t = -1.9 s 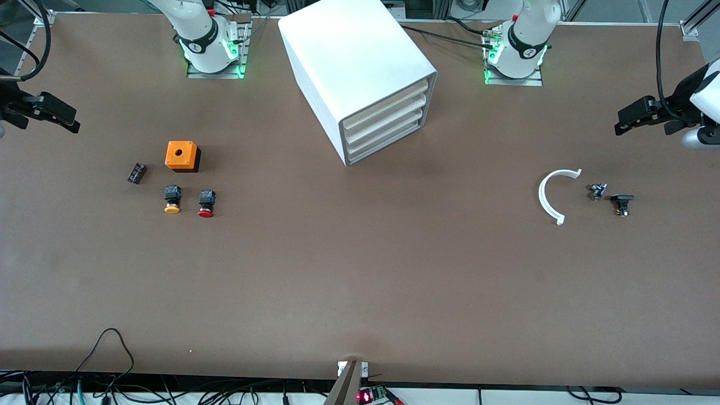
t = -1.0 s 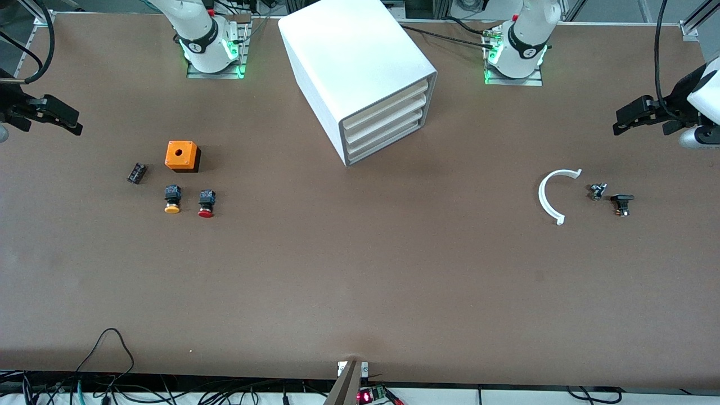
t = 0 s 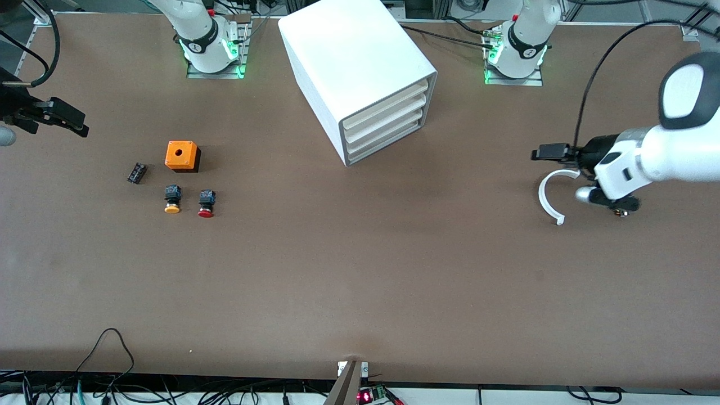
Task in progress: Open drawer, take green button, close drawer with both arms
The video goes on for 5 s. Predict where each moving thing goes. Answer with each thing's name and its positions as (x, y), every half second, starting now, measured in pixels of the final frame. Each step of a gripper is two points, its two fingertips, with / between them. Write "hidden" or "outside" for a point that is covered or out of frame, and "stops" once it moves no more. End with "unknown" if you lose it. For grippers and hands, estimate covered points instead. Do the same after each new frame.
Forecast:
white drawer: (369, 115) (369, 115) (369, 115) (370, 116) (373, 119) (376, 122) (387, 134) (397, 146) (405, 155) stops
robot's left gripper: (536, 155)/(567, 162) (471, 168)/(486, 174) (426, 145)/(437, 154) (402, 130)/(413, 138) (388, 119)/(397, 125) (398, 133)/(401, 135) (428, 165)/(430, 167) (443, 182)/(453, 190) (517, 202)/(539, 218) (613, 142)/(651, 161) (613, 126)/(659, 142)
robot's right gripper: (38, 130)/(84, 133) (36, 130)/(83, 134) (40, 133)/(86, 136) (54, 143)/(98, 146) (62, 145)/(106, 147) (98, 159)/(140, 158) (144, 186)/(185, 180) (243, 193)/(278, 173) (355, 176)/(370, 145) (376, 177)/(376, 145) (388, 178)/(385, 148)

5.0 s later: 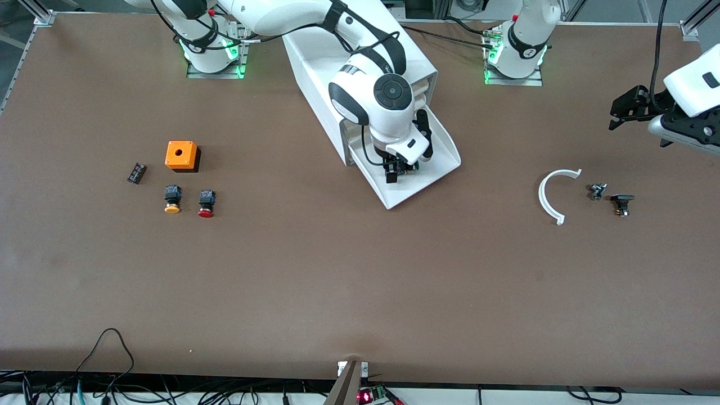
green push button: (404, 166) (404, 166) (404, 166) (404, 166) (404, 166) (404, 167) (407, 172) (337, 221) (288, 215) (257, 209) (254, 206)
robot's left gripper: (612, 127)/(659, 142) (615, 132)/(663, 142) (617, 133)/(666, 141) (611, 132)/(660, 140) (605, 133)/(654, 139) (605, 133)/(654, 139) (605, 134)/(654, 139) (605, 134)/(653, 140) (592, 146)/(637, 152) (539, 181)/(579, 186) (470, 215)/(502, 214)
robot's right gripper: (389, 178)/(385, 148) (392, 178)/(389, 150) (395, 176)/(391, 148) (397, 178)/(393, 154) (396, 177)/(394, 162) (400, 175)/(399, 163) (397, 176)/(402, 163) (320, 218)/(335, 209) (269, 219)/(284, 217) (245, 205)/(259, 205) (247, 200)/(260, 200)

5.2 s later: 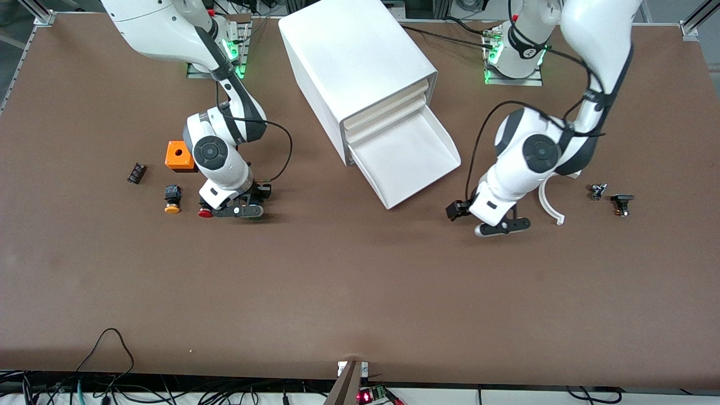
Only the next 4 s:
white drawer: (405, 155) (405, 155) (377, 123) (369, 115) stops
robot's left gripper: (453, 218)/(482, 213) (424, 197)/(451, 190) (397, 156)/(423, 151) (390, 141)/(416, 135) (389, 142)/(415, 136) (445, 185)/(474, 179) (540, 152)/(578, 156) (586, 115)/(634, 118) (589, 124)/(636, 127)
robot's right gripper: (246, 200)/(259, 200) (229, 200)/(259, 204) (204, 197)/(239, 203) (115, 185)/(157, 193) (32, 160)/(81, 168) (28, 143)/(76, 149) (34, 127)/(78, 132) (44, 134)/(88, 137) (39, 135)/(83, 138)

